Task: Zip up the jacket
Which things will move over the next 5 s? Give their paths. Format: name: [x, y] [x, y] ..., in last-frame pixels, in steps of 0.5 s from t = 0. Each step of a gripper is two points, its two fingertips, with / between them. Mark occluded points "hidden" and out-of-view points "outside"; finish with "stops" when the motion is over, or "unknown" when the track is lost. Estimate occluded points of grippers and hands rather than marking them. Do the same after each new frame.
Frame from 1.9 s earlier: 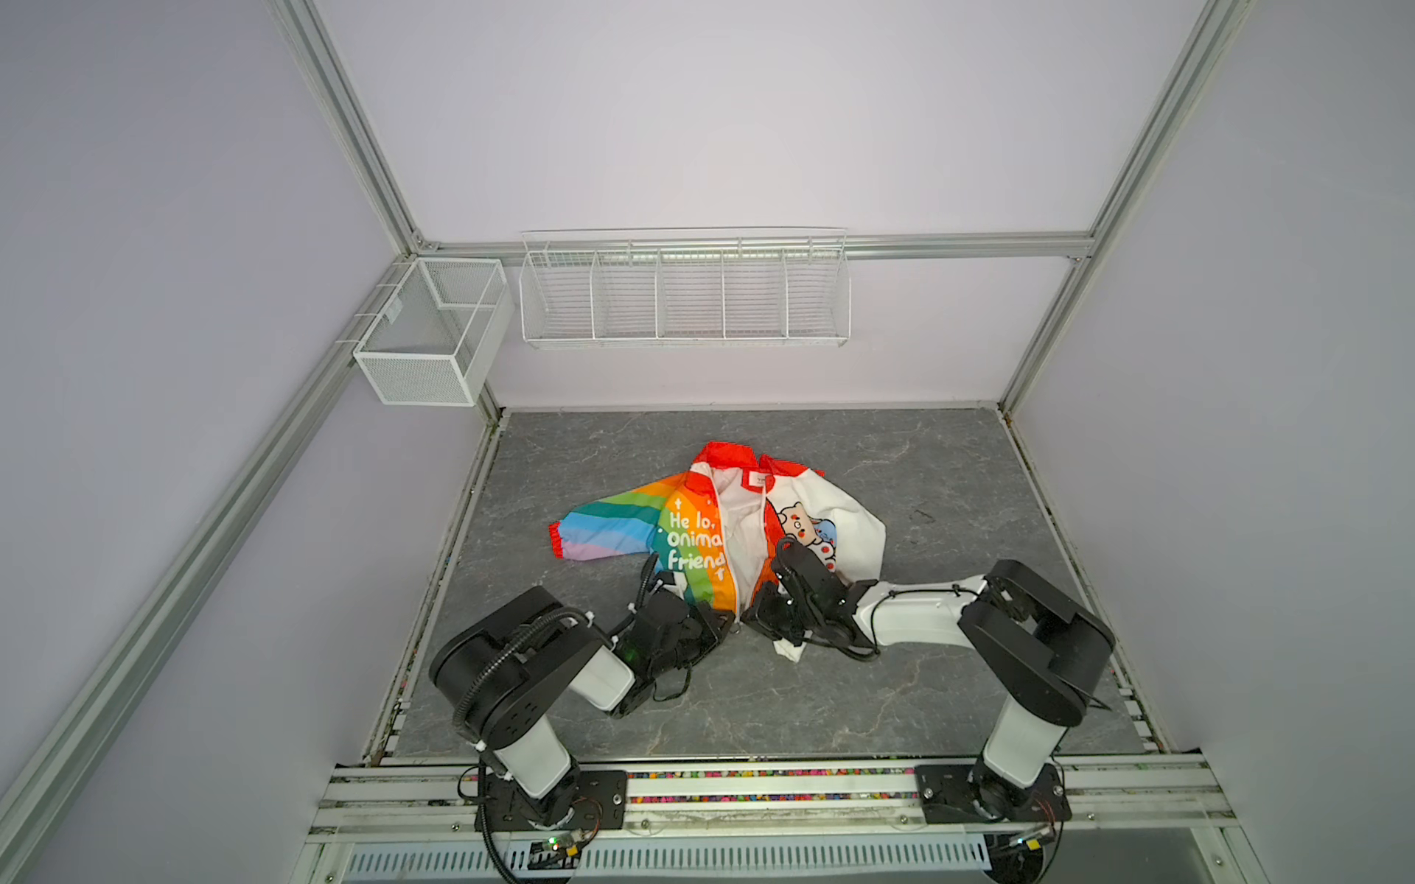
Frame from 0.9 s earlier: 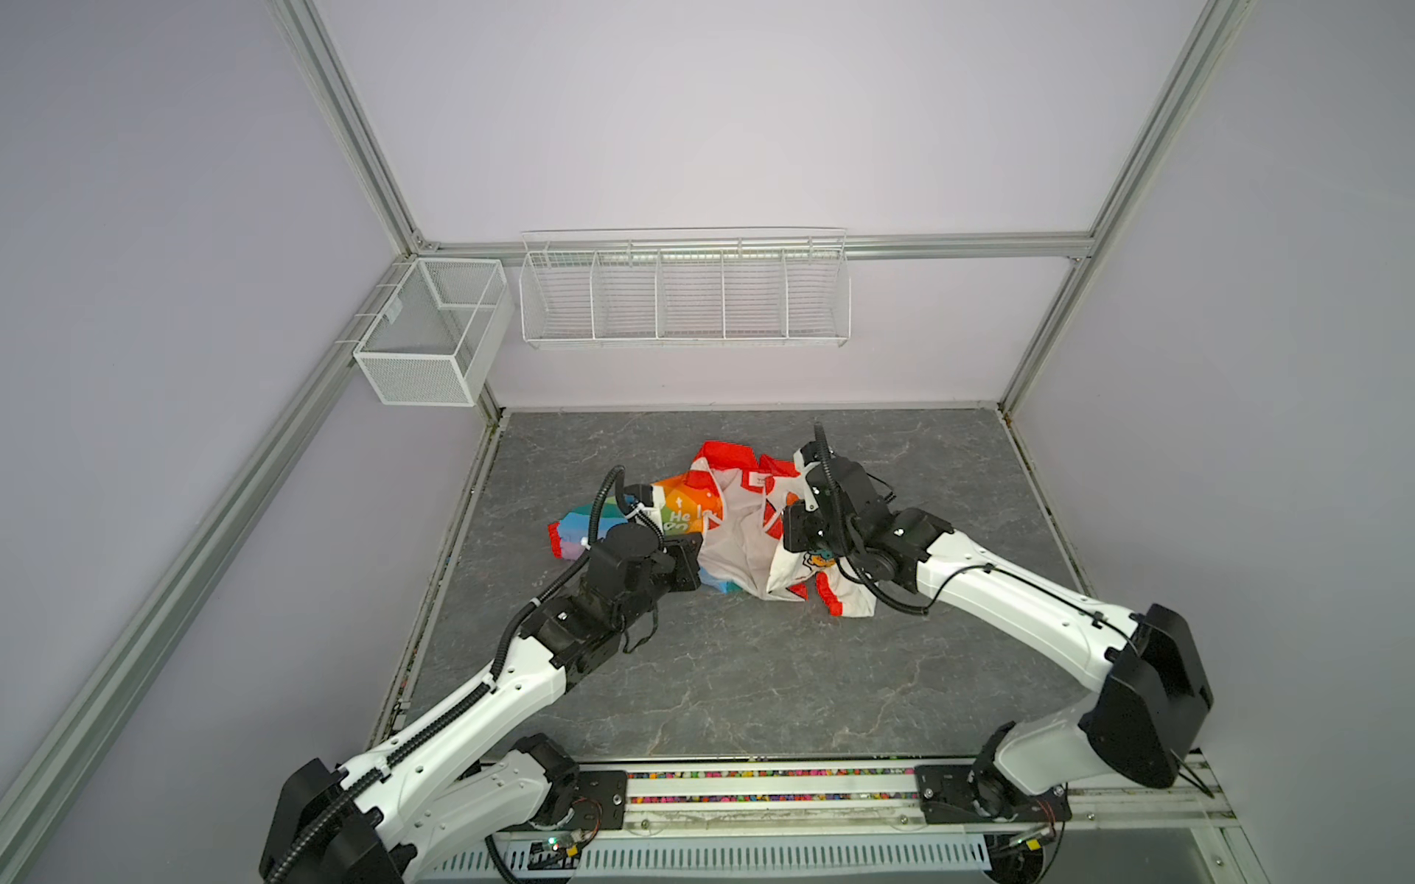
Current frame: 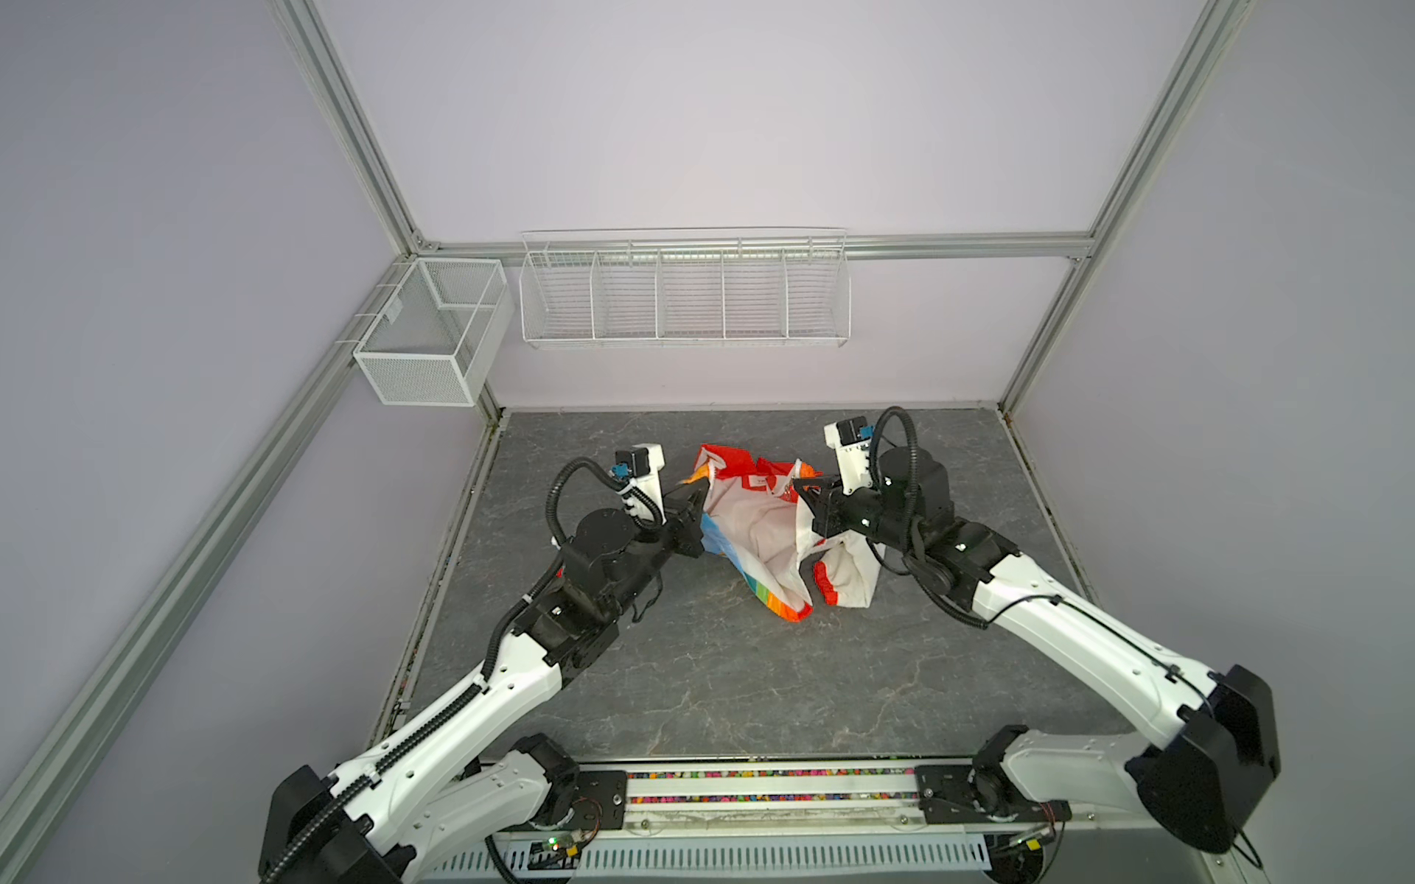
left gripper: [701, 484]/[705, 488] [707, 463]/[712, 468] [731, 457]/[735, 461] [754, 463]/[759, 467] [761, 467]/[766, 471] [765, 469]/[769, 473] [751, 474]/[755, 478] [736, 480]/[741, 484] [741, 451]/[746, 456] [747, 428]/[752, 432] [755, 428]/[759, 433]
right gripper: [798, 482]/[796, 488] [790, 458]/[788, 465] [783, 449]/[781, 455] [780, 449]/[778, 455] [778, 449]/[776, 455] [778, 449]/[776, 455] [782, 443]/[779, 450] [785, 438]/[783, 444] [784, 441]/[781, 448] stops

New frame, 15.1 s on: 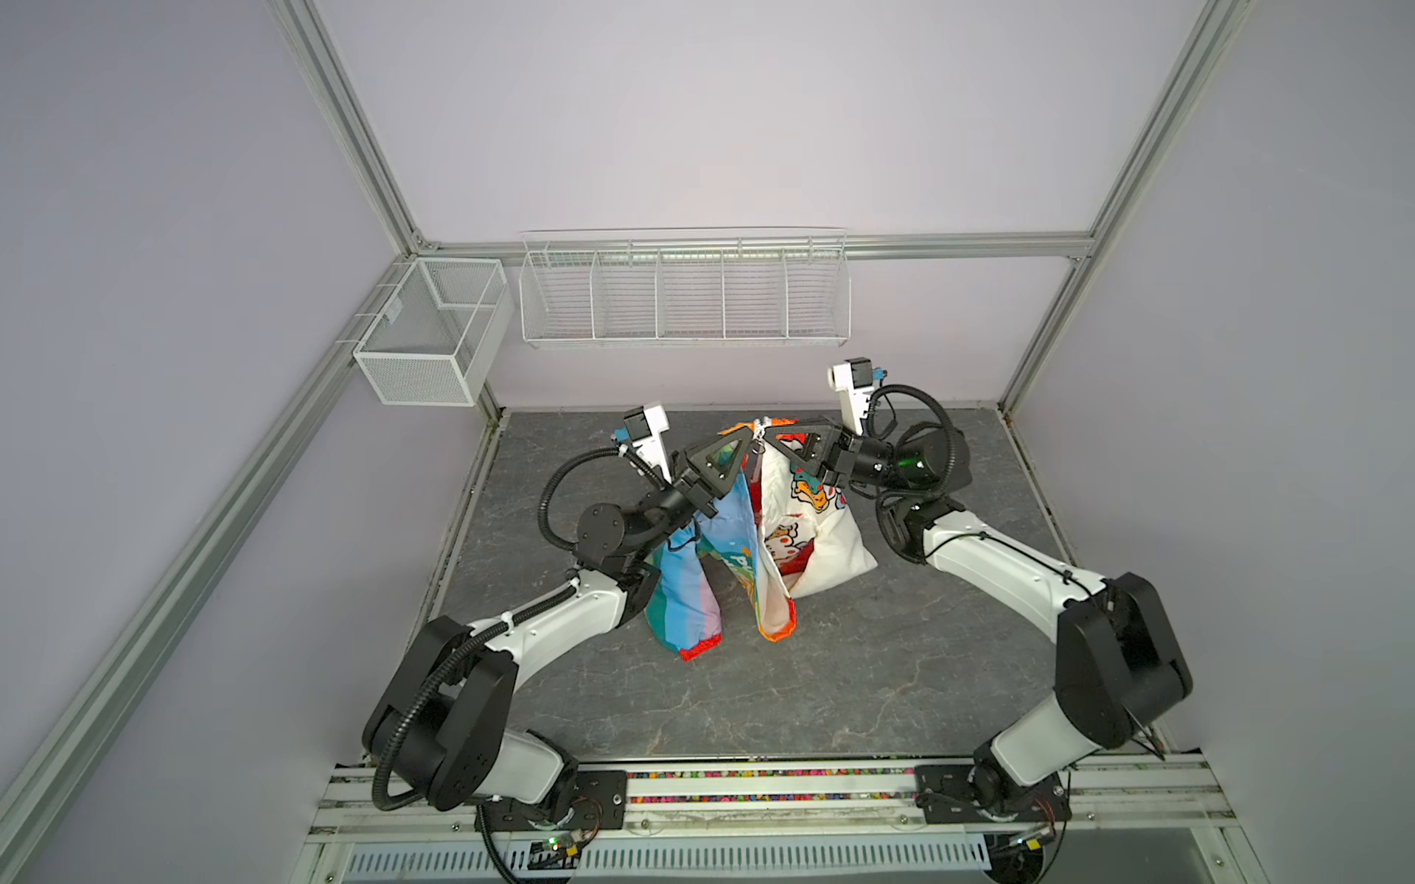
rainbow and white jacket: [758, 537] [757, 547] [756, 559] [754, 579] stops
left gripper: [747, 431]/[752, 435] [745, 444]/[749, 449] [742, 462]/[747, 467] [741, 497]/[745, 502] [740, 504]/[743, 509] [738, 511]/[741, 517] stops
right gripper: [765, 429]/[763, 435] [763, 436]/[762, 443] [759, 449]/[759, 456] [752, 486]/[752, 493] [753, 485]/[758, 498] [754, 484]/[765, 504] [787, 493]/[803, 515] [838, 522]/[851, 537] [776, 537]/[787, 552] [748, 530]/[761, 545] [746, 523]/[755, 536]

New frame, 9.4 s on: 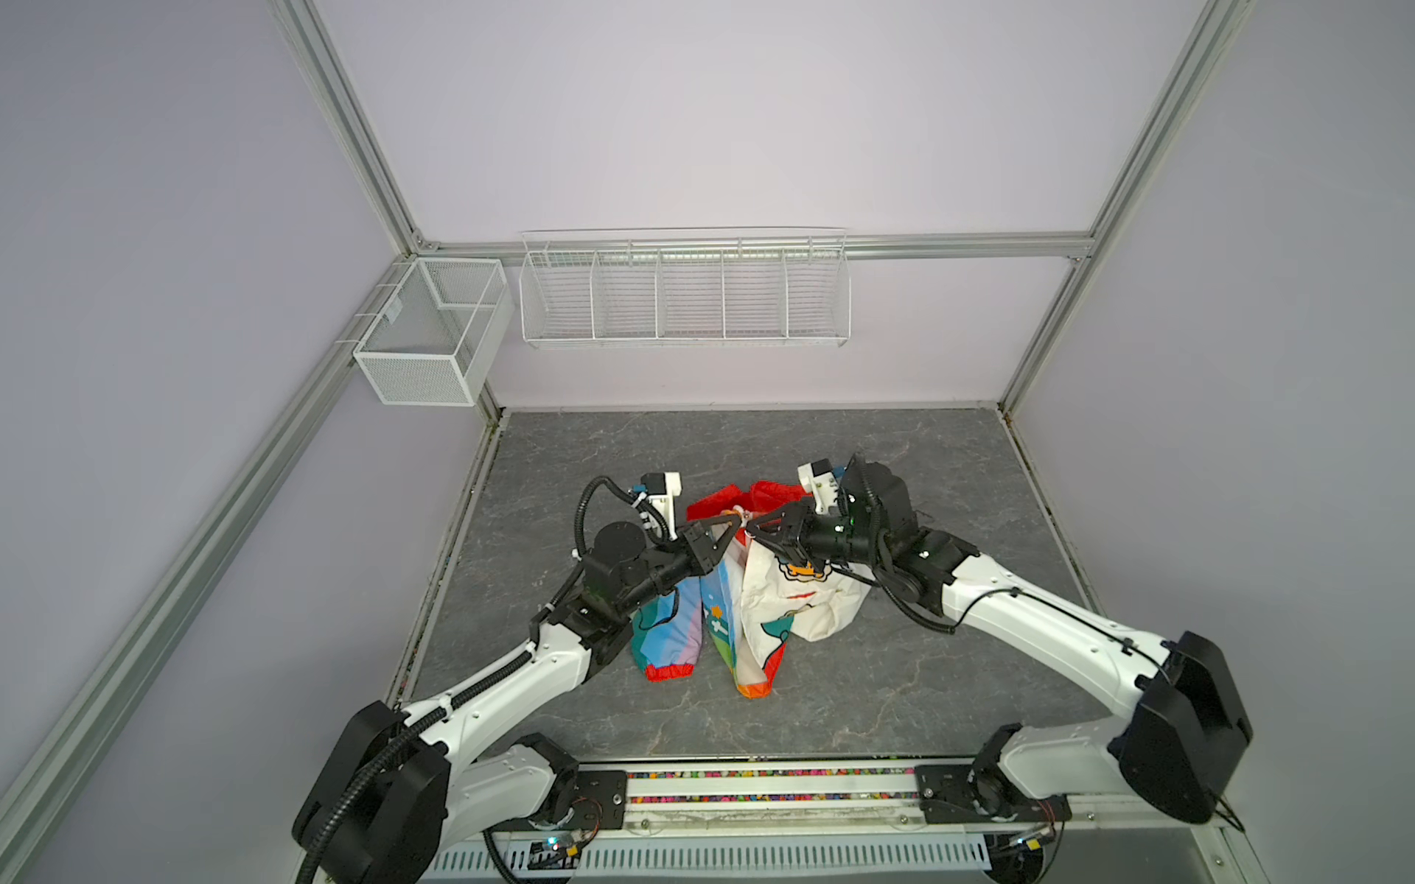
left gripper: [736, 519]/[738, 526] [736, 519]/[738, 526] [736, 521]/[738, 526] [736, 522]/[738, 526] [738, 522]/[740, 526] [738, 522]/[741, 526] [740, 518]/[742, 524] [741, 522]/[743, 529] [736, 522]/[738, 528] [726, 529]/[728, 535] [721, 578]/[724, 586]
right gripper: [745, 524]/[752, 535] [743, 526]/[750, 535] [740, 526]/[745, 535] [741, 524]/[743, 530] [739, 510]/[741, 516] [740, 499]/[742, 506] [735, 501]/[738, 507] [736, 507]/[740, 514] [741, 508]/[745, 515] [814, 522]/[827, 539] [826, 535]/[840, 553]

